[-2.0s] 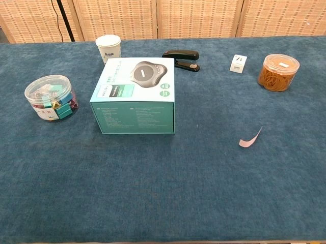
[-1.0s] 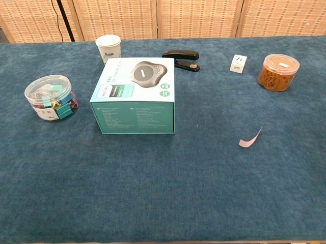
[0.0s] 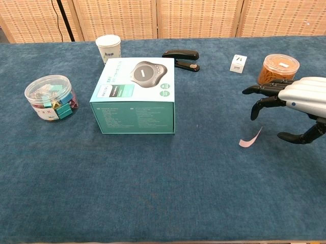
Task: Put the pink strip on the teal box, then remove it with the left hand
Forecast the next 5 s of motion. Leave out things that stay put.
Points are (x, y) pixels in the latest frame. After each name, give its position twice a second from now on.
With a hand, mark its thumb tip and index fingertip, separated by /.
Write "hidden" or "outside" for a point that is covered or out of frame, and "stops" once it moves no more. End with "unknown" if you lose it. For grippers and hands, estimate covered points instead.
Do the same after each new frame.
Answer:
pink paper strip: (251, 140) (251, 140) (251, 140) (251, 140) (251, 140) (251, 135) (250, 106) (250, 23) (196, 21) (168, 45) (148, 57)
right robot hand: (278, 135)/(253, 119) (268, 139)/(250, 129) (266, 136)/(252, 129) (264, 136)/(255, 131) (263, 135)/(259, 132) (263, 132)/(262, 129) (262, 104)/(261, 101) (264, 23)/(264, 19) (210, 18)/(209, 13) (179, 38)/(179, 35) (160, 50)/(159, 47)

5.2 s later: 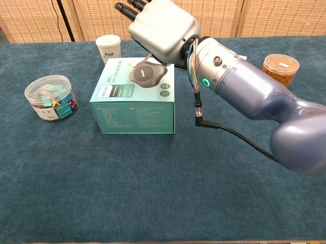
pink paper strip: (141, 62) (134, 65) (140, 67) (145, 68) stops
left robot hand: outside outside outside outside outside outside outside (69, 54)/(88, 20) (101, 49)/(108, 31) (128, 57)/(123, 47) (144, 69)/(133, 62)
right robot hand: (152, 55)/(151, 52) (144, 60)/(142, 57) (151, 58)/(134, 43) (167, 46)/(138, 24) (223, 4)/(208, 0) (296, 18)/(288, 0) outside outside outside outside outside

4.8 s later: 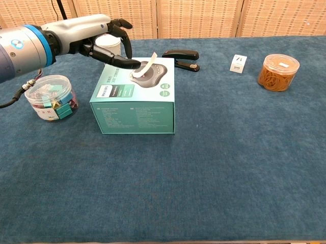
left robot hand: (140, 65)/(129, 57) (150, 76)/(140, 69) (150, 80)/(139, 72) (147, 81)/(135, 73) (144, 82)/(133, 75) (147, 85)/(136, 77) (142, 81)/(130, 74) (145, 84)/(133, 76) (150, 85)/(138, 77) (155, 85)/(143, 77) (159, 83)/(145, 75)

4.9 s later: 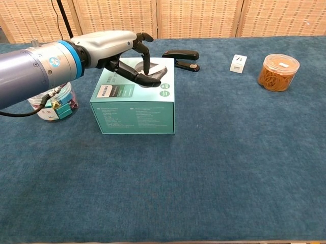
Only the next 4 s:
left robot hand: (160, 83)/(146, 74) (154, 85)/(141, 76) (146, 84)/(134, 75) (148, 86)/(136, 77) (146, 86)/(135, 77) (145, 87)/(133, 77) (136, 72)/(125, 64) (86, 45)/(77, 31) (17, 49)/(8, 23)

